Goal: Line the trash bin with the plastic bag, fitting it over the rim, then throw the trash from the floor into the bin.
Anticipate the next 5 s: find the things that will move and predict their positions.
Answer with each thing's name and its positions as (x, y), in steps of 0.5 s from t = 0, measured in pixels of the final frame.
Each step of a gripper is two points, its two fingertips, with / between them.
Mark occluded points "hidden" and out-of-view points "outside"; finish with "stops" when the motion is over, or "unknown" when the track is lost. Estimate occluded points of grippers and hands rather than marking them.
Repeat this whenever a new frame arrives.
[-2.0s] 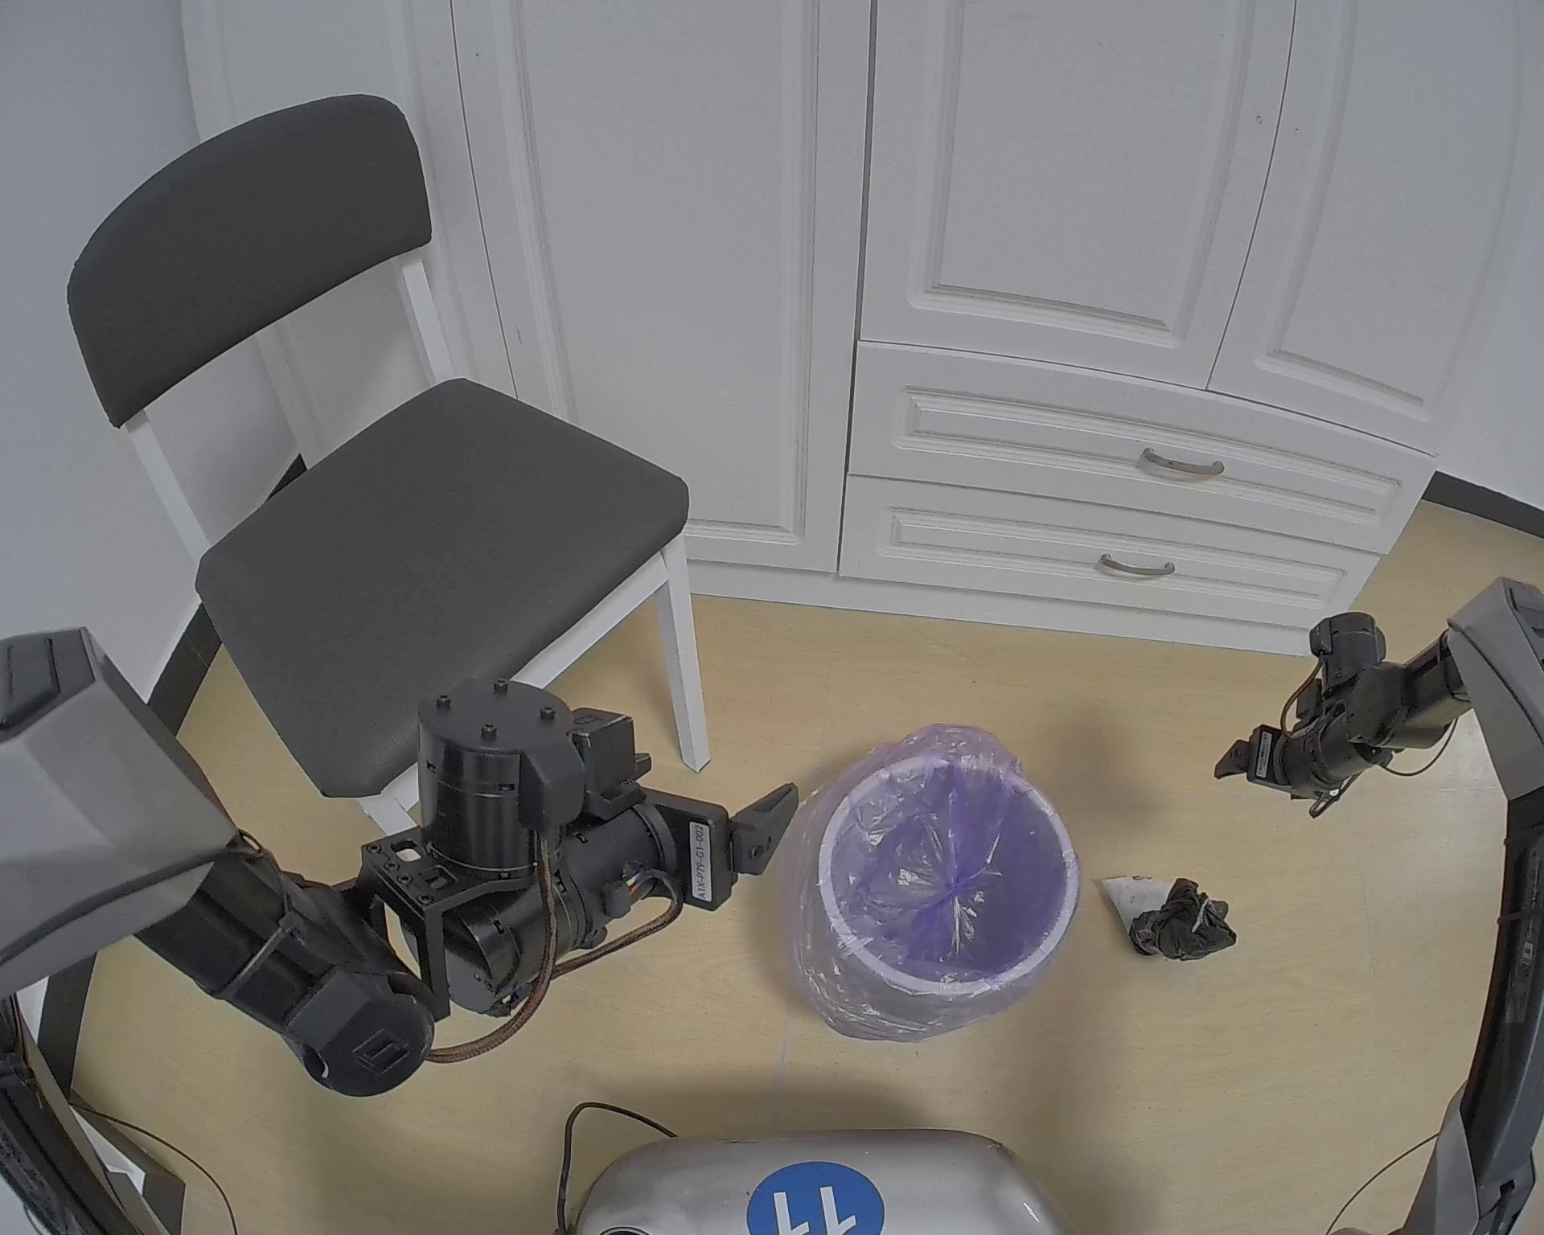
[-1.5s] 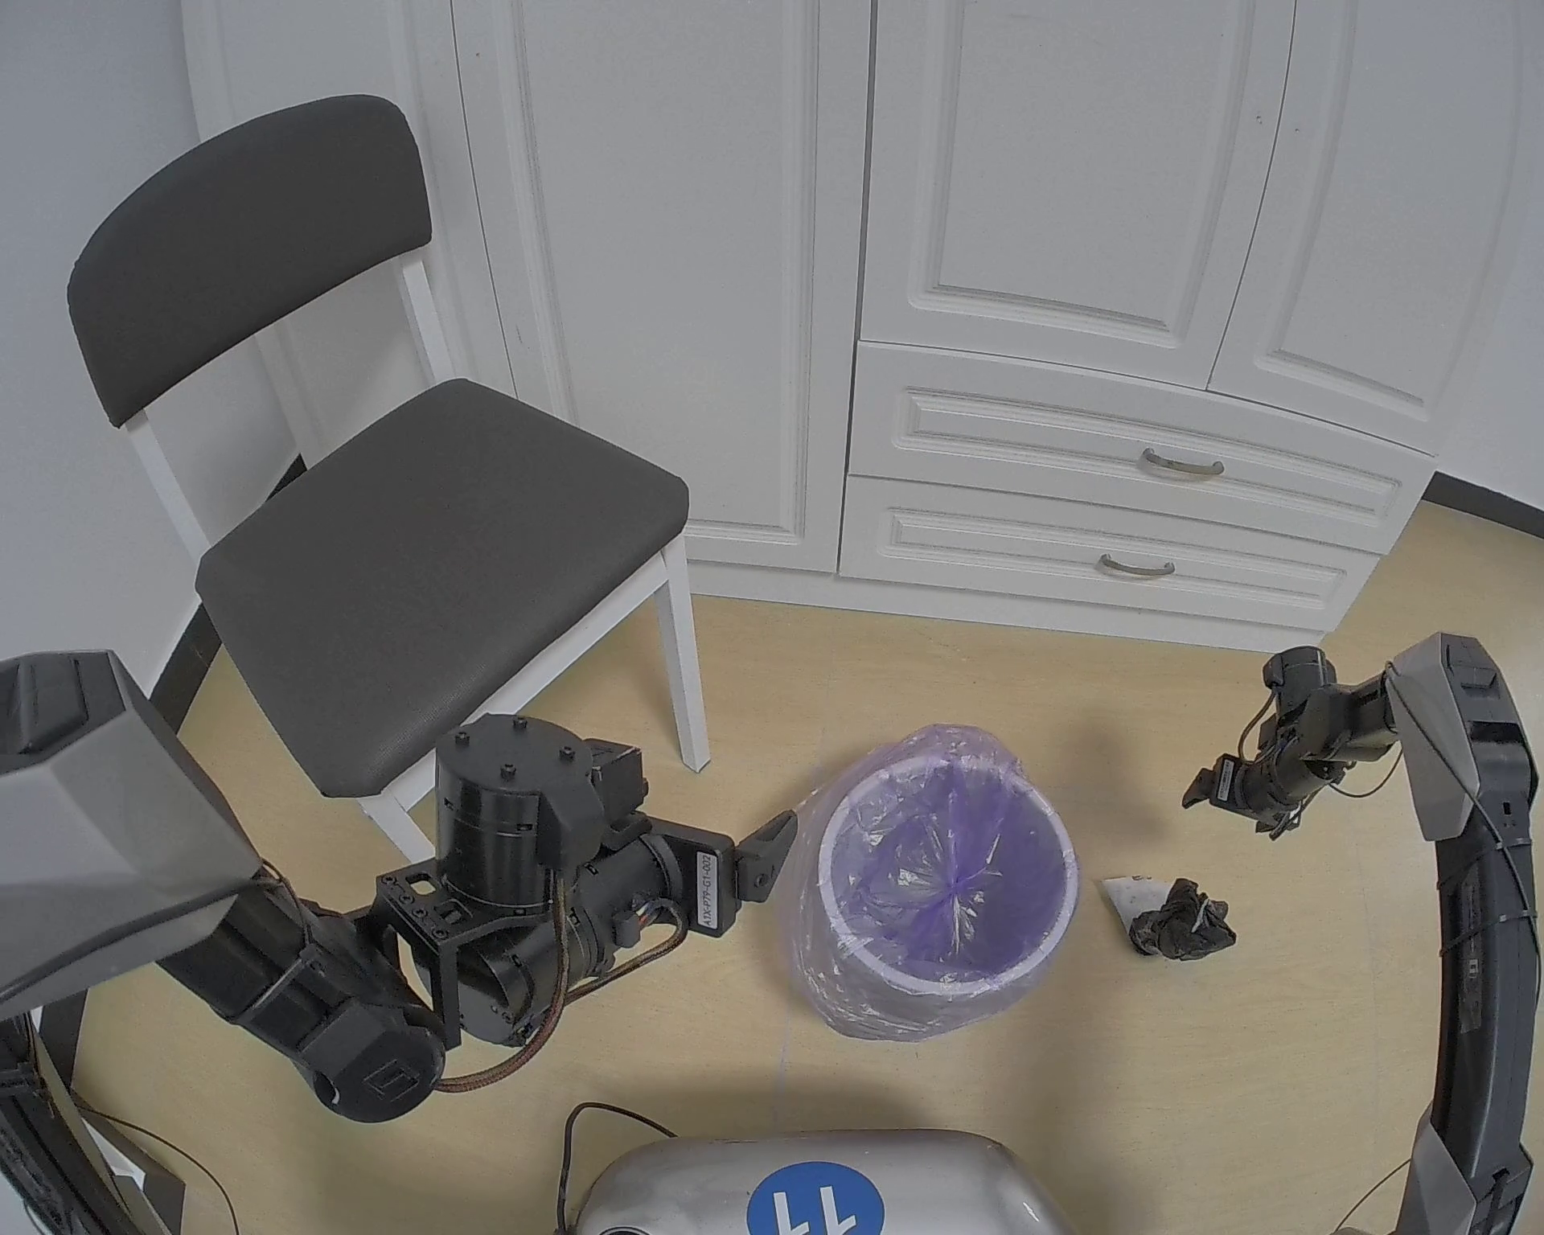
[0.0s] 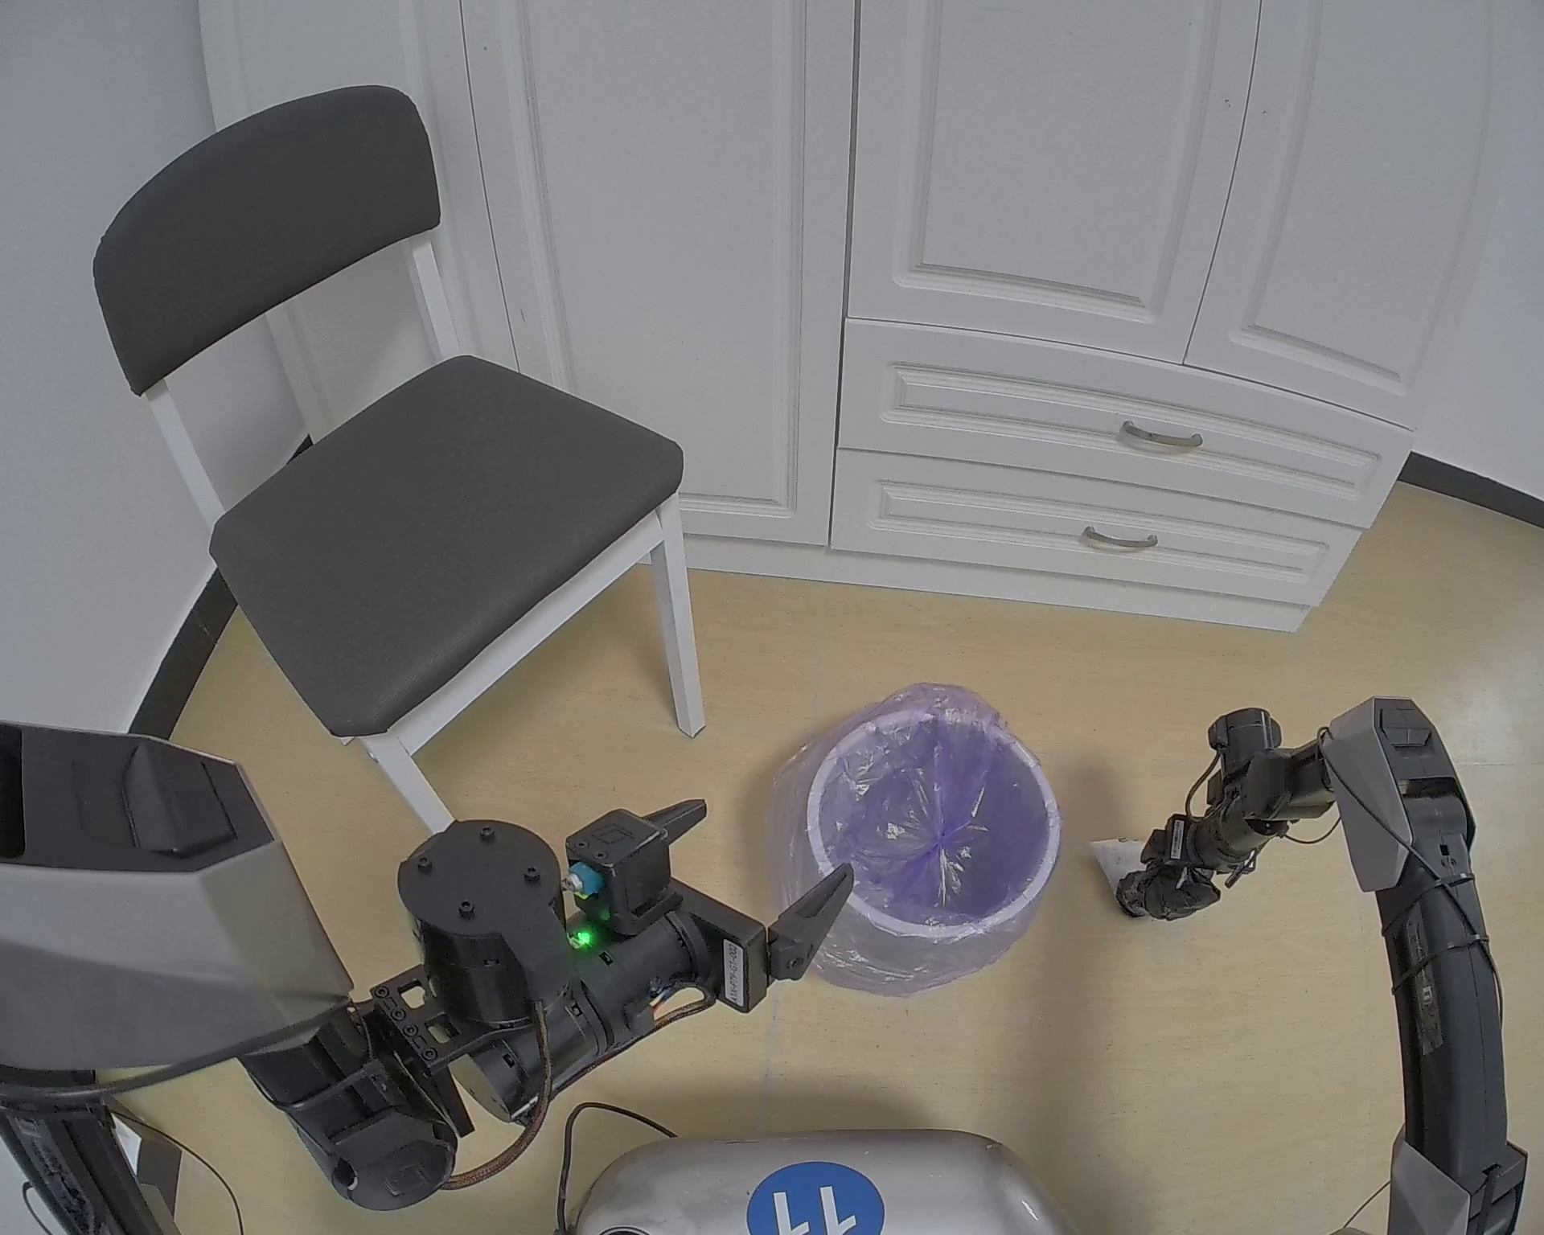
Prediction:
crumpled black and white plastic trash: (1158, 878) (1156, 876) (1166, 868) (1193, 818) (1214, 709) (1167, 592) (1104, 576) (1057, 611) (1025, 658) (987, 754) (968, 820)
robot's left gripper: (700, 809)/(842, 870) (701, 810)/(843, 873) (689, 791)/(833, 851) (680, 767)/(829, 829) (641, 712)/(797, 772) (599, 669)/(758, 724) (573, 635)/(735, 686) (572, 643)/(735, 697) (574, 641)/(736, 696) (559, 624)/(723, 675) (536, 596)/(701, 643)
robot's right gripper: (1149, 859)/(1220, 869) (1179, 860)/(1185, 861) (1181, 860)/(1186, 861) (1205, 822)/(1210, 822) (1264, 700)/(1270, 700) (1215, 552)/(1222, 552) (1192, 600)/(1199, 598) (1104, 594)/(1111, 592) (1086, 659)/(1093, 658) (1011, 727)/(1018, 727) (988, 800)/(995, 800)

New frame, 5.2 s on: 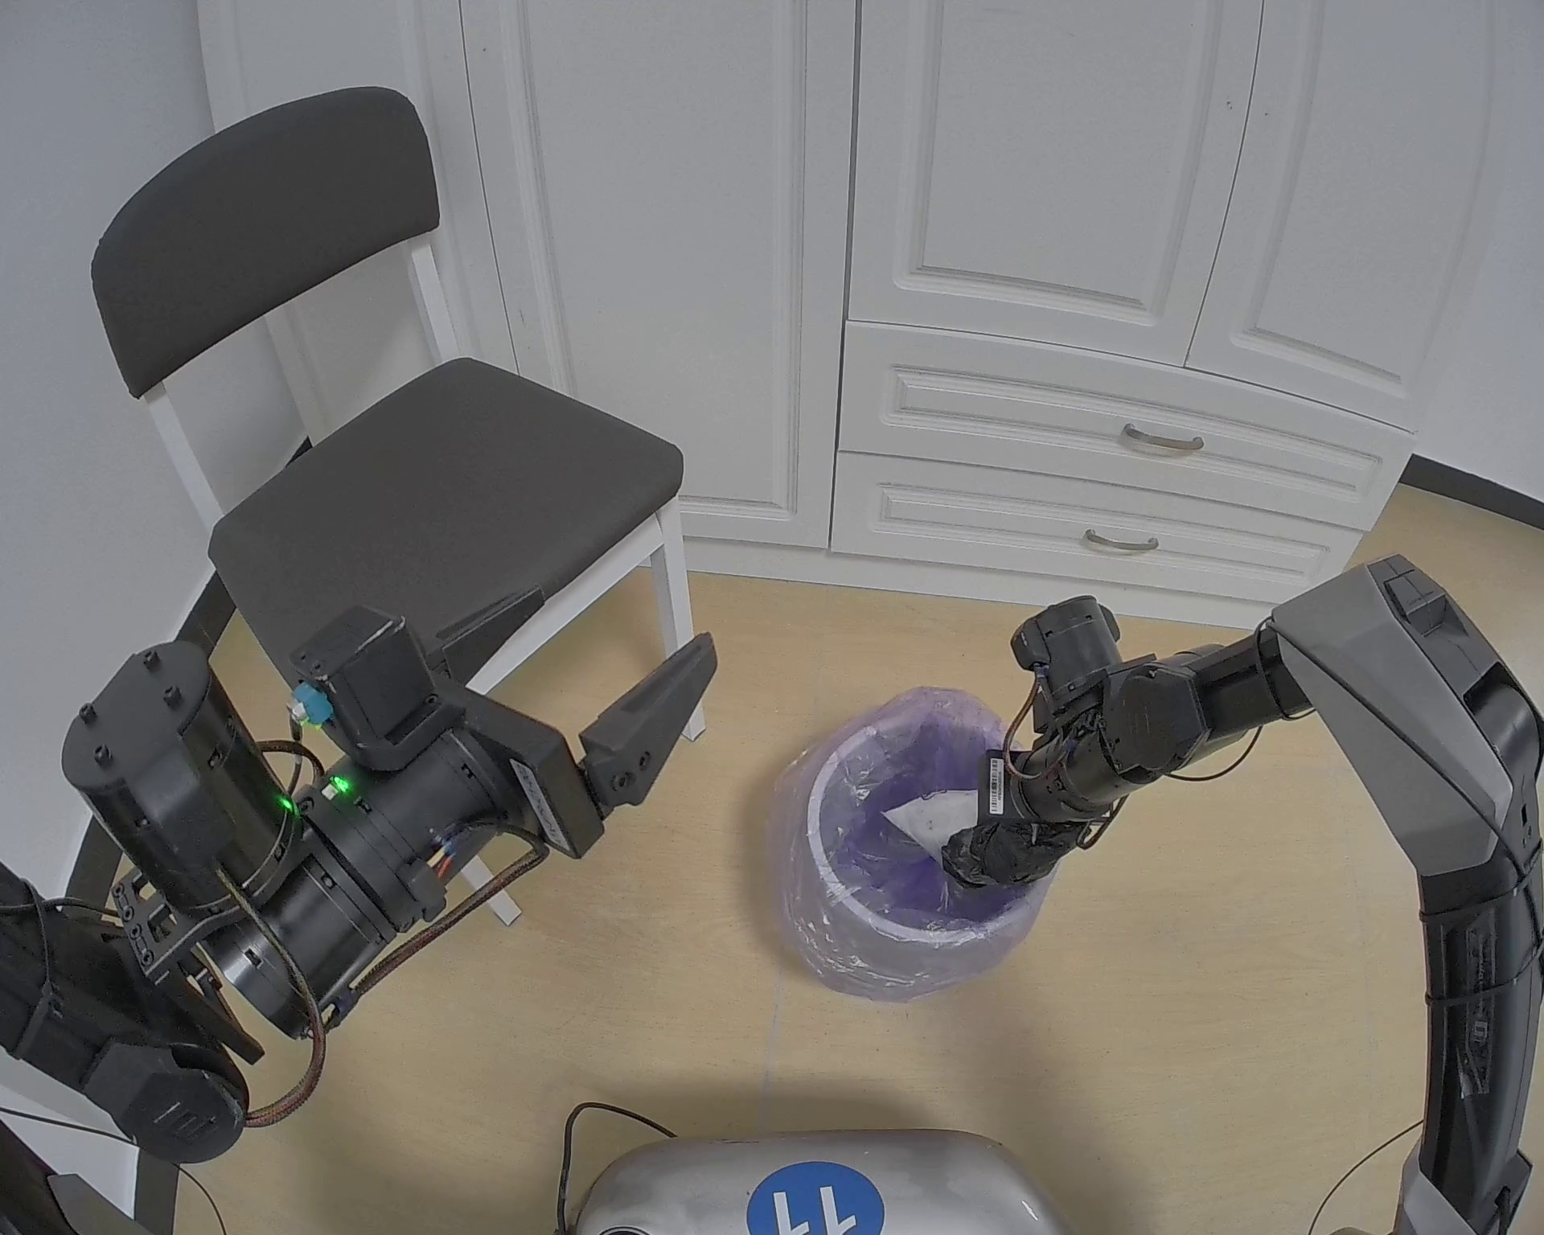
crumpled black and white plastic trash: (977, 837) (941, 825) (915, 819) (933, 838) (937, 848) (949, 864) (937, 845) (923, 829) (924, 838) (926, 857) (936, 871)
robot's left gripper: (535, 595)/(700, 642) (537, 598)/(703, 644) (536, 594)/(701, 641) (534, 585)/(701, 632) (517, 564)/(687, 610) (501, 546)/(670, 587) (500, 544)/(669, 585) (497, 540)/(666, 581) (487, 530)/(657, 569) stops
robot's right gripper: (1004, 811)/(1010, 811) (956, 813)/(962, 815) (928, 788)/(934, 790) (977, 790)/(983, 789) (956, 823)/(962, 821) (956, 847)/(962, 845) (943, 807)/(949, 805) (948, 828)/(954, 826) (935, 817)/(941, 816) (931, 831)/(945, 827) (875, 824)/(974, 802)

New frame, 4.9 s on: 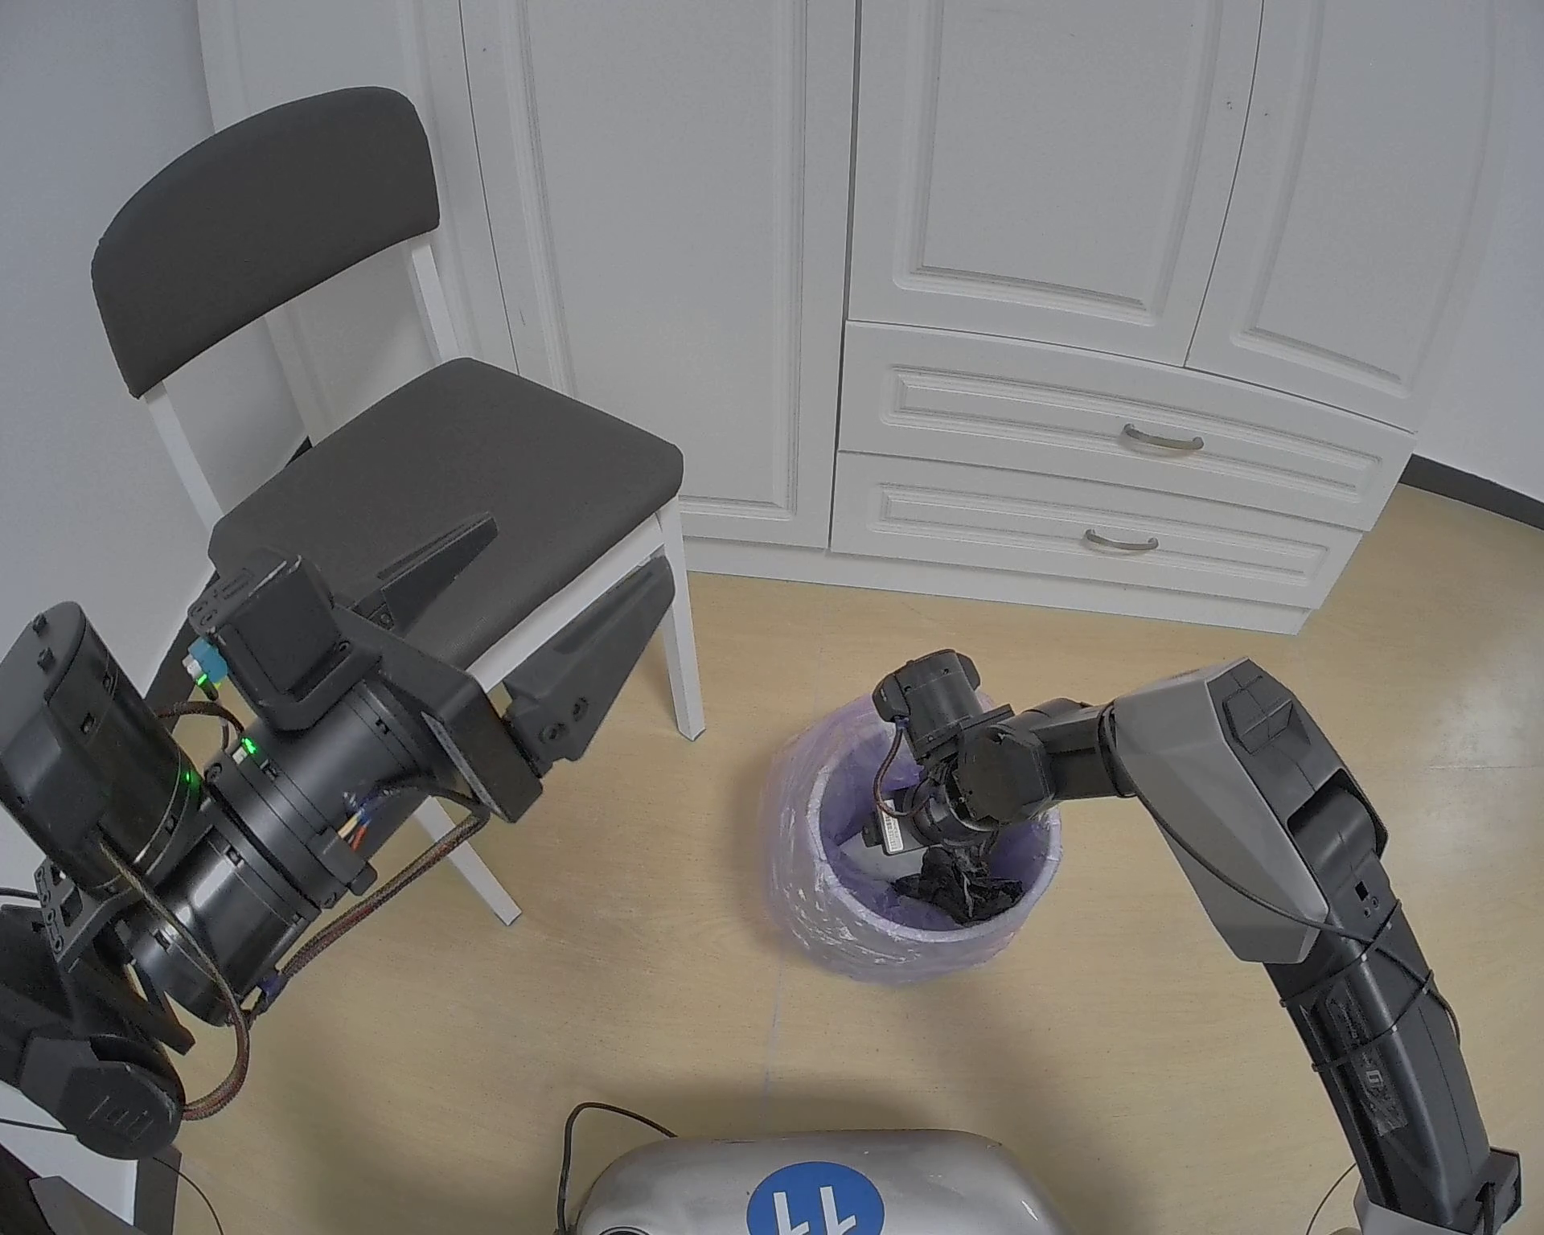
robot's left gripper: (486, 525)/(655, 567) (499, 542)/(668, 588) (563, 650)/(725, 709) (682, 717)/(812, 749) (654, 767)/(763, 783) (605, 817)/(715, 834) (484, 809)/(616, 836) (266, 769)/(398, 790) (41, 729)/(130, 726) outside/(6, 808) outside/(1, 913)
robot's right gripper: (875, 832)/(974, 808) (879, 774)/(983, 756) (939, 794)/(1048, 782) (1001, 753)/(1109, 754) (1055, 722)/(1161, 724) (1096, 745)/(1204, 738) (1185, 850)/(1293, 831) (1362, 809)/(1456, 804) (1512, 858)/outside outside (1533, 958)/outside

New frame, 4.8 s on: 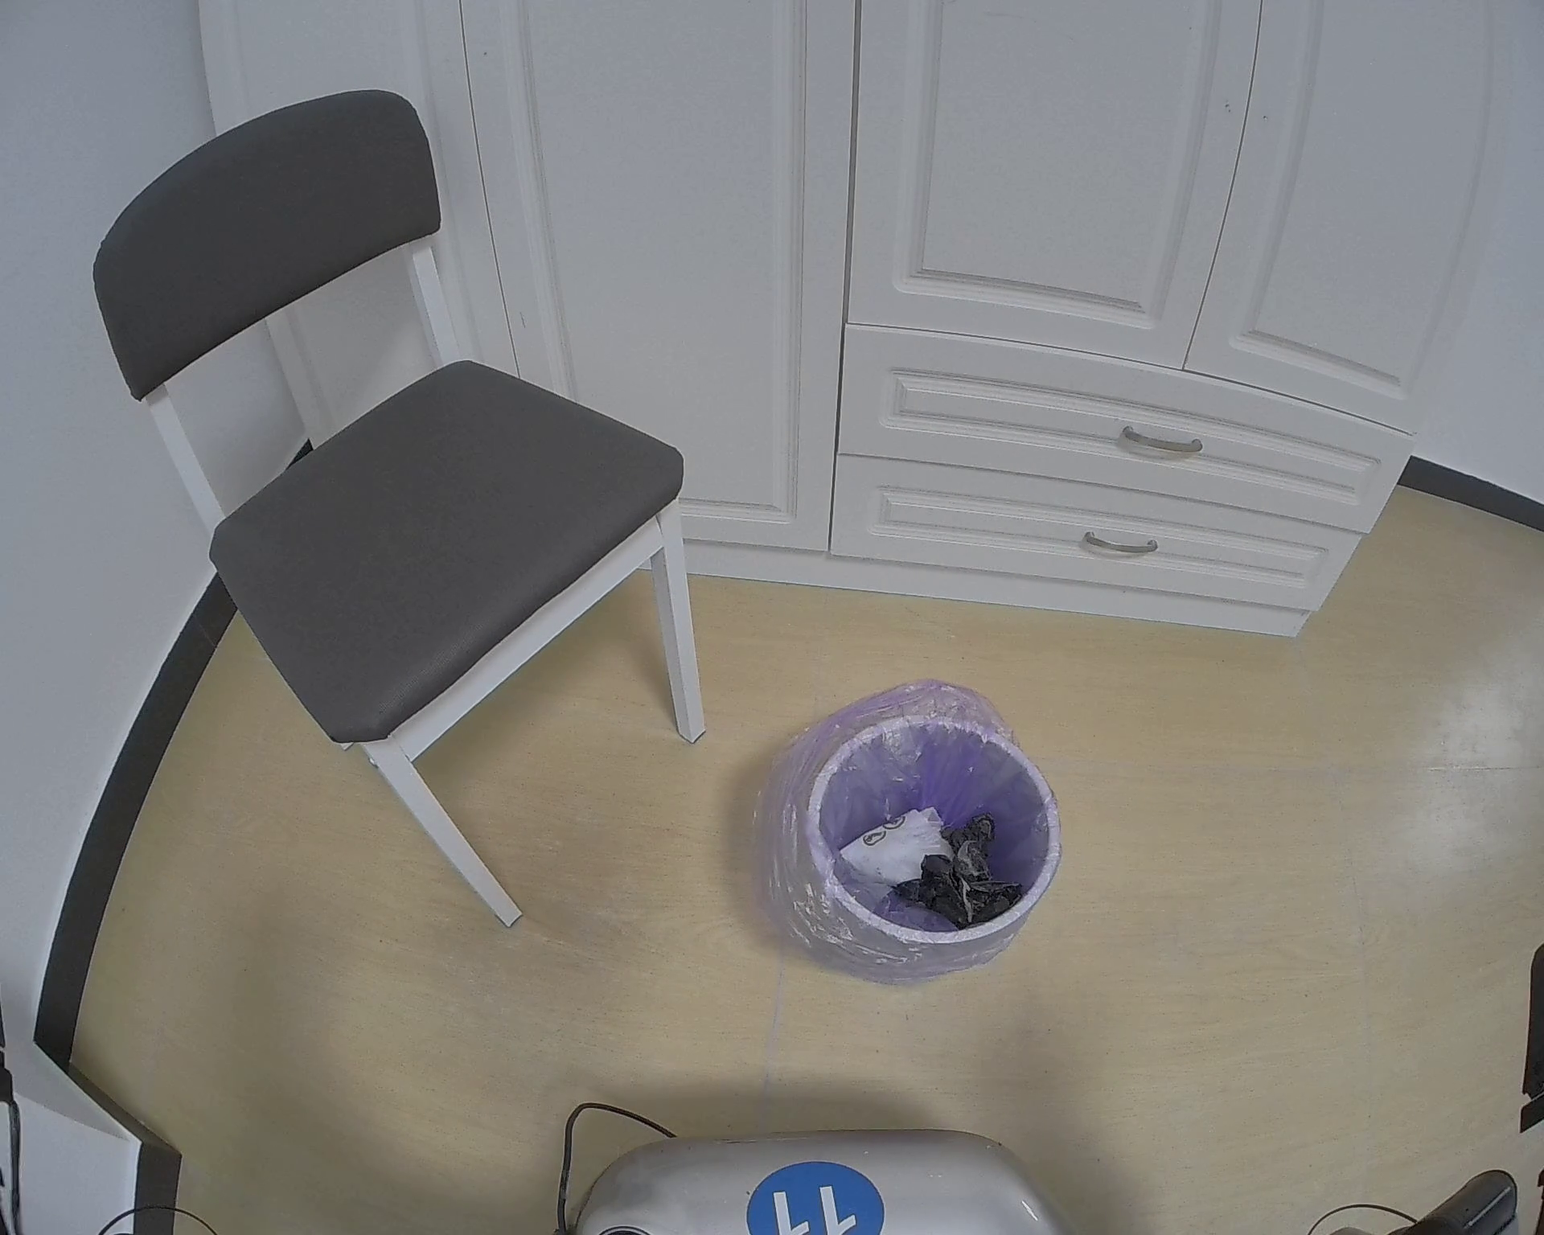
robot's left gripper: outside outside/(41, 976) (6, 1018)/(91, 1026) (29, 1020)/(122, 1046) (52, 1027)/(155, 1072) (64, 1032)/(175, 1089) stops
robot's right gripper: outside (1518, 971)/outside (1519, 968)/outside (1512, 975)/outside (1542, 947)/outside outside (1443, 1047)/(1537, 965) (1438, 1051)/(1528, 981) (1436, 1053)/(1527, 981) (1419, 1072)/(1508, 995) (1467, 1021)/(1536, 993)

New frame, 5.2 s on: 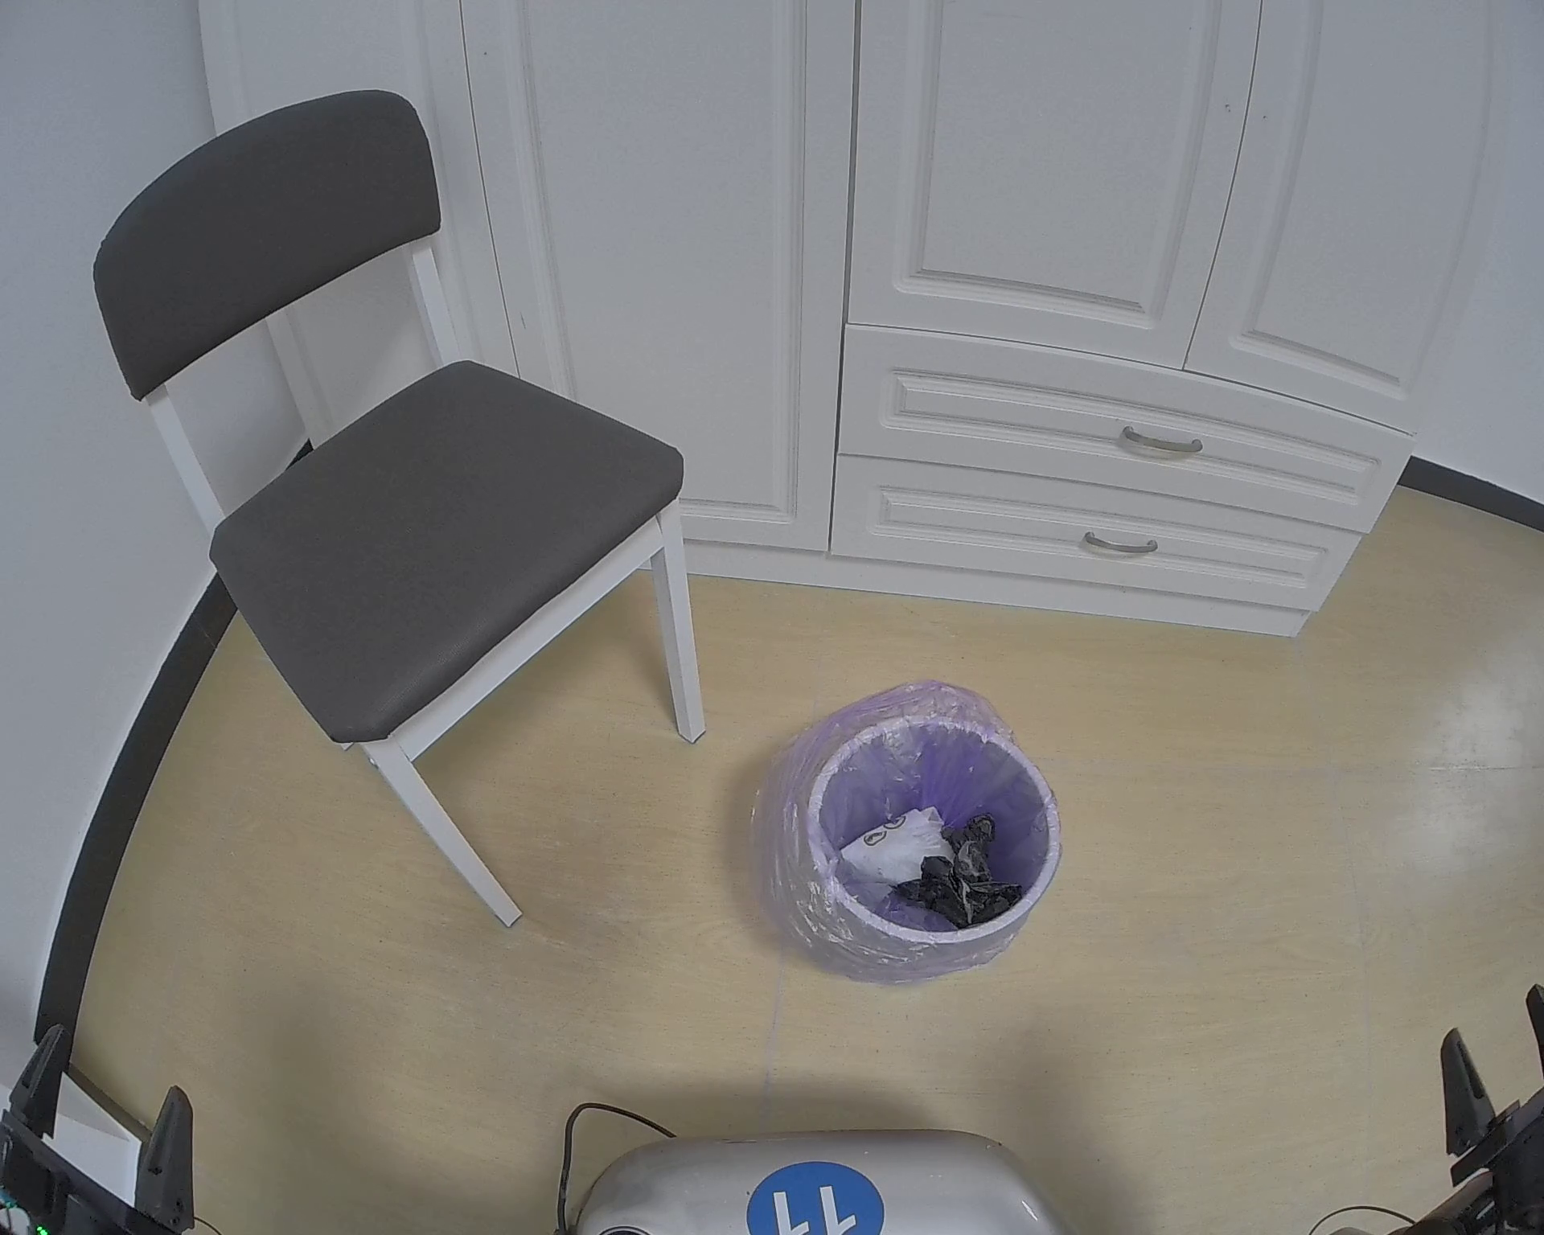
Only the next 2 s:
robot's right gripper: (1454, 1034)/(1531, 993) (1422, 1068)/(1507, 1007) stops

